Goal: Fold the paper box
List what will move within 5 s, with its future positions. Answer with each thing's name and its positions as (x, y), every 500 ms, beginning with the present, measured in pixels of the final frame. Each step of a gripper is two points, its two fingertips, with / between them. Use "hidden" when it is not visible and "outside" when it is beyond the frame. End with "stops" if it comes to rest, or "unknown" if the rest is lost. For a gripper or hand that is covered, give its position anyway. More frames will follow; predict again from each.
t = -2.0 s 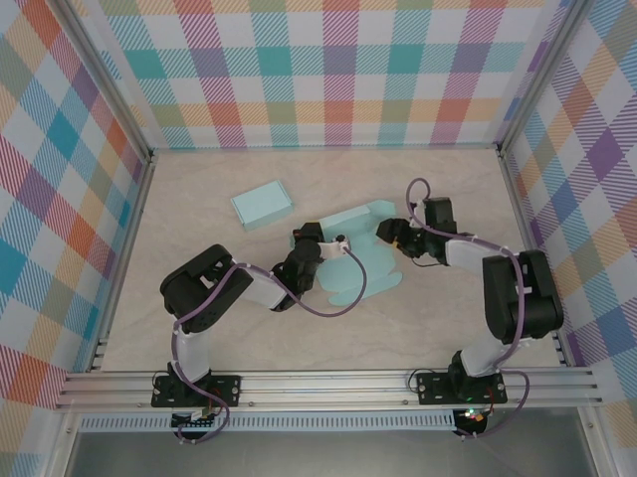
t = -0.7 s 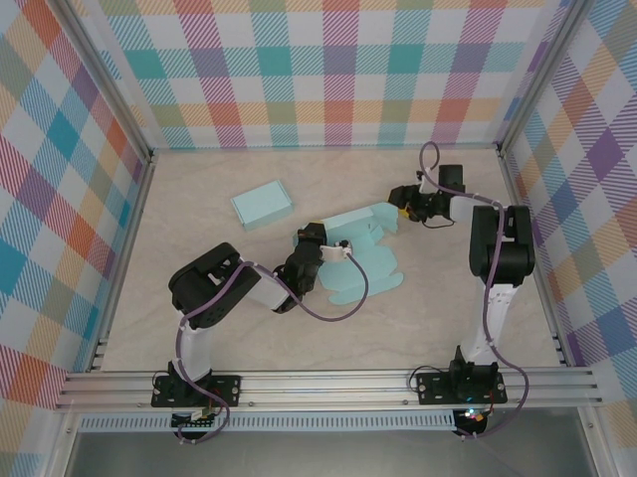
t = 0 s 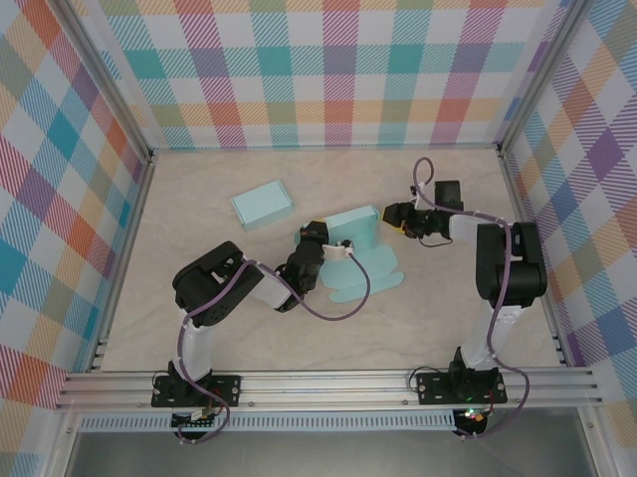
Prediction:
light blue paper box: (351, 253) (351, 253) (350, 251) (351, 249) (354, 248) (357, 250) (358, 252) (367, 255) (367, 263) stops
robot's left gripper: (320, 220)/(320, 220) (320, 220)/(320, 220) (321, 220)/(321, 220) (322, 220)/(322, 220) (326, 218)/(327, 222) (299, 201)/(327, 224) (227, 217)/(268, 217) (246, 233)/(282, 229) (281, 227)/(315, 221) (289, 237)/(323, 233) (310, 233)/(343, 231)
robot's right gripper: (380, 217)/(388, 224) (371, 231)/(380, 235) (368, 228)/(378, 230) (362, 226)/(373, 226) (371, 228)/(373, 228) (380, 231)/(382, 231) (381, 231)/(383, 231) (395, 232)/(397, 232) (393, 245)/(395, 245) stops

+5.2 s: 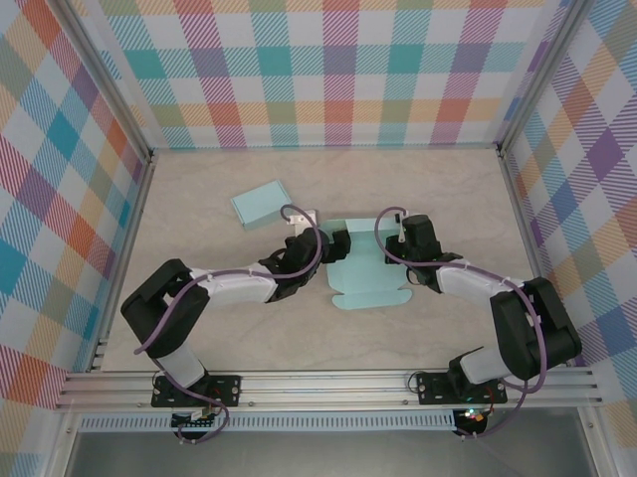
robot's left gripper: (309, 236)/(342, 233) (289, 266)/(315, 260) (310, 261)/(330, 258) (321, 251)/(340, 249) (318, 256)/(339, 252) (334, 251)/(349, 249) (342, 250)/(352, 249) (333, 253)/(345, 254) (272, 233)/(283, 232) (283, 234)/(293, 234) (315, 239)/(323, 241)

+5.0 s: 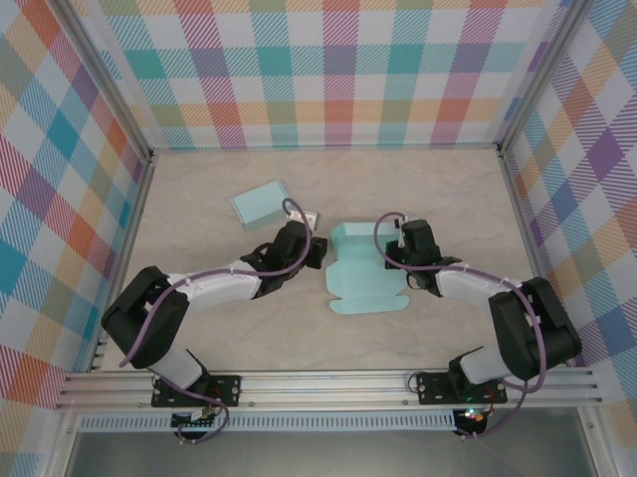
light blue paper box: (367, 267) (371, 269) (369, 269) (367, 266) (358, 261) (343, 257) (324, 254) (317, 260) (318, 272) (339, 283) (351, 283)
robot's left gripper: (314, 238)/(323, 240) (331, 248)/(340, 252) (330, 251)/(340, 258) (333, 242)/(343, 250) (331, 228)/(335, 230) (316, 218)/(318, 218) (291, 216)/(295, 215) (284, 223)/(300, 222) (271, 230)/(297, 229) (271, 238)/(301, 240) (267, 240)/(296, 242)
robot's right gripper: (390, 248)/(391, 247) (390, 247)/(391, 247) (390, 248)/(391, 248) (390, 247)/(391, 247) (384, 246)/(386, 246) (368, 248)/(370, 248) (347, 248)/(349, 248) (343, 249)/(345, 249) (349, 257)/(351, 257) (363, 269)/(365, 269) (381, 288)/(383, 288)

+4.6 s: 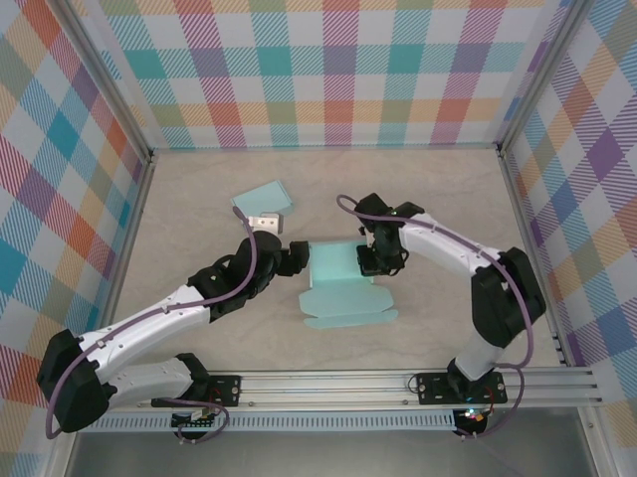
light blue paper box: (343, 285) (353, 283) (362, 280) (360, 278) (352, 275) (350, 274) (350, 273) (352, 261) (354, 252) stops
robot's left gripper: (271, 240)/(300, 242) (265, 238)/(295, 240) (261, 237)/(291, 239) (259, 237)/(290, 238) (260, 237)/(286, 238) (266, 249)/(285, 250) (289, 258)/(299, 259) (304, 279)/(313, 280) (335, 286)/(344, 288) (301, 242)/(319, 249) (312, 245)/(324, 253)
robot's right gripper: (369, 274)/(371, 274) (382, 285)/(383, 284) (393, 278)/(394, 277) (380, 273)/(388, 265) (359, 253)/(383, 236) (371, 214)/(411, 205) (388, 282)/(410, 290) (367, 259)/(384, 266) (372, 224)/(391, 230) (410, 242)/(444, 255) (401, 270)/(429, 288)

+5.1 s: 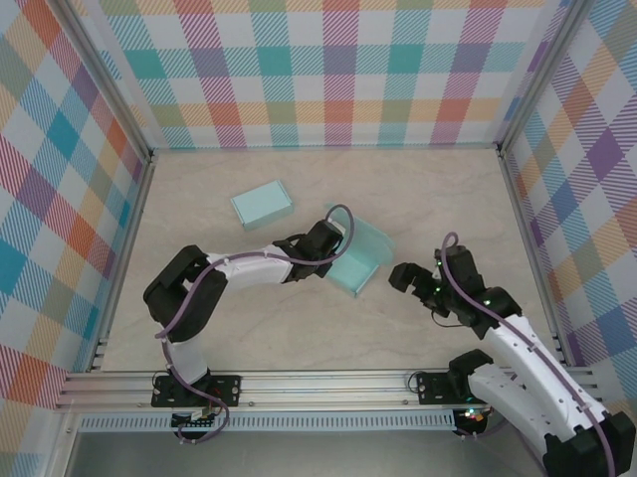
light blue paper box: (353, 250) (351, 250) (349, 242) (343, 233) (336, 233) (333, 238) (330, 242) (327, 245) stops
robot's left gripper: (313, 246)/(323, 253) (314, 252)/(318, 255) (315, 248)/(316, 249) (313, 241)/(314, 242) (306, 251)/(308, 253) (298, 255)/(306, 259) (299, 256)/(304, 258) (297, 256)/(300, 257) (293, 256)/(296, 258) (291, 250)/(305, 255) (273, 242)/(291, 246)
robot's right gripper: (394, 277)/(423, 294) (377, 283)/(407, 299) (370, 277)/(400, 292) (381, 274)/(412, 289) (377, 270)/(410, 283) (373, 265)/(406, 276) (354, 264)/(384, 274) (353, 270)/(383, 279) (353, 270)/(383, 279) (352, 269)/(382, 278) (353, 253)/(385, 260)

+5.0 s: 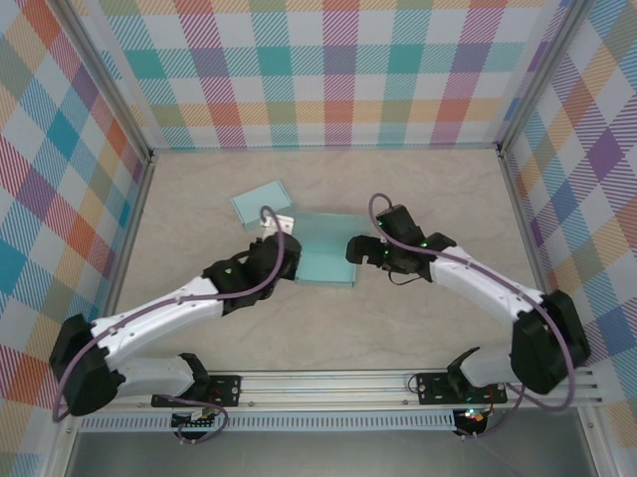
light blue paper box: (326, 247) (326, 247) (330, 248) (333, 250) (334, 260) (334, 262) (334, 262) (337, 257) (340, 243) (340, 231) (341, 224)
robot's left gripper: (273, 242)/(290, 246) (266, 233)/(278, 240) (289, 220)/(298, 229) (294, 226)/(300, 232) (291, 233)/(301, 243) (294, 242)/(301, 250) (298, 245)/(301, 249) (305, 245)/(305, 245) (315, 229)/(315, 229) (315, 214)/(315, 214) (315, 214)/(315, 214)
robot's right gripper: (353, 253)/(385, 259) (363, 242)/(394, 237) (357, 236)/(383, 228) (352, 235)/(372, 229) (354, 236)/(376, 230) (354, 240)/(374, 233) (358, 249)/(374, 243) (364, 249)/(370, 246) (371, 227)/(373, 227) (365, 219)/(368, 219) (363, 209)/(366, 209)

